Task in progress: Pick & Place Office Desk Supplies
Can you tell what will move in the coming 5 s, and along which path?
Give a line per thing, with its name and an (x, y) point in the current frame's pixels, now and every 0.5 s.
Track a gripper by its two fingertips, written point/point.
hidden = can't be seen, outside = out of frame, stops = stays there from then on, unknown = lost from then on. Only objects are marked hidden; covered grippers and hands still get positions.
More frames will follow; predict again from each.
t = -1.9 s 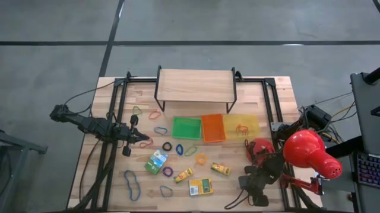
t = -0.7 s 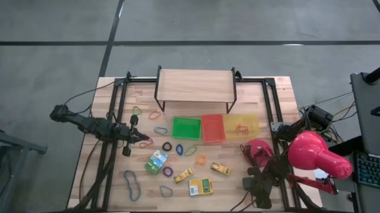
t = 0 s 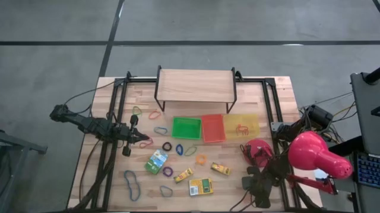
robot's right gripper: (249, 193)/(249, 193) (246, 185)/(246, 185) (242, 158)/(242, 158) (245, 132)/(245, 132) (245, 123)/(245, 123) (243, 125)/(244, 125) (241, 126)/(245, 125) (236, 123)/(239, 122) (222, 123)/(224, 120) (206, 134)/(207, 131) (194, 147)/(193, 143)

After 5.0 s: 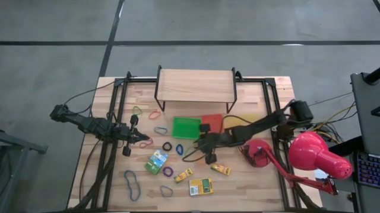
robot's right gripper: (194, 147)/(193, 143) (189, 155)/(188, 152) (190, 155)/(189, 152) (192, 155)/(191, 154) (189, 153)/(189, 153) (185, 141)/(185, 141) (195, 130)/(195, 130) (226, 126)/(226, 126) (238, 126)/(238, 126) stops

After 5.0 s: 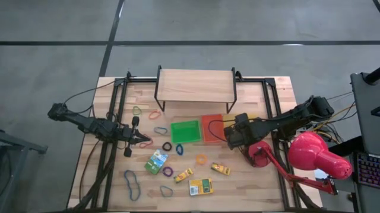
robot's left gripper: (150, 140)/(150, 140) (150, 140)/(150, 140) (150, 140)/(150, 140) (150, 140)/(150, 140) (150, 140)/(150, 140) (151, 140)/(151, 140) (151, 140)/(151, 140) (151, 140)/(151, 140) (151, 140)/(151, 140) (150, 134)/(150, 134) (145, 120)/(145, 120)
robot's right gripper: (238, 124)/(238, 124) (235, 124)/(240, 123) (228, 119)/(233, 117) (212, 115)/(216, 111) (207, 115)/(209, 109) (220, 114)/(223, 108) (224, 115)/(227, 109) stops

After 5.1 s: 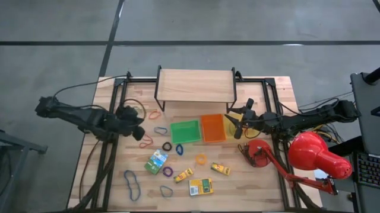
green rubber band: (137, 111) hidden hidden hidden hidden hidden hidden hidden hidden hidden (182, 126)
robot's left gripper: (143, 119)/(144, 120) (139, 111)/(146, 116) (138, 110)/(144, 115) (137, 112)/(141, 117) (137, 112)/(140, 117) (137, 113)/(140, 116) (138, 114)/(138, 114) (136, 115)/(136, 115) (144, 111)/(144, 111) (163, 117)/(163, 117) (180, 127)/(180, 127)

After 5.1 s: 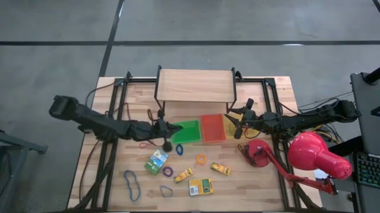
green plastic tray: (186, 132) (186, 132) (186, 132) (186, 132) (186, 131) (187, 128) (187, 126) (185, 126) (180, 126) stops
green rubber band: (182, 126) (191, 128) (194, 129) (203, 141) (209, 149) (210, 149) (211, 150) (213, 151) stops
robot's left gripper: (184, 128)/(184, 128) (194, 129)/(194, 130) (195, 131)/(195, 132) (202, 145)/(202, 145) (214, 154)/(214, 154) (212, 155)/(212, 155) (213, 153)/(213, 154) (213, 152)/(212, 158) (216, 150)/(215, 156) (199, 139)/(197, 147) (169, 131)/(167, 139)

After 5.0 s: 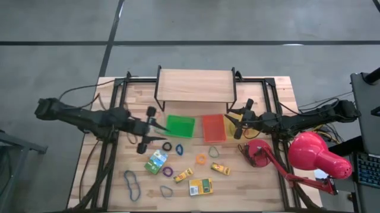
robot's left gripper: (169, 131)/(167, 139) (154, 130)/(152, 138) (153, 132)/(152, 140) (154, 134)/(153, 141) (155, 135)/(153, 142) (155, 136)/(153, 143) (154, 139)/(152, 145) stops
robot's right gripper: (224, 115)/(226, 110) (224, 115)/(226, 110) (224, 115)/(226, 110) (224, 115)/(226, 110) (224, 115)/(226, 110) (224, 115)/(226, 110) (223, 119)/(224, 115) (221, 123)/(222, 118) (208, 138)/(209, 133) (209, 153)/(210, 149) (212, 159)/(213, 155)

